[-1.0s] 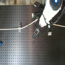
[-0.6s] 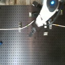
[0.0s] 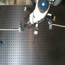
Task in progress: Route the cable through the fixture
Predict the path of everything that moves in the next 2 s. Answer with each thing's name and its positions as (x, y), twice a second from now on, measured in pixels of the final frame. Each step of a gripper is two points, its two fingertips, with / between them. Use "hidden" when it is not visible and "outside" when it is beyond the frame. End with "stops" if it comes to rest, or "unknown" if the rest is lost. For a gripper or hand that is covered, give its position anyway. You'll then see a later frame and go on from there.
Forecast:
white cable with colored bands: (31, 20) (31, 19) (30, 17) (30, 17) (30, 17)
robot's right gripper: (38, 18)/(39, 17) (36, 17)/(37, 17) (35, 17)/(36, 17) (36, 15)/(36, 15) (35, 14)/(36, 14)

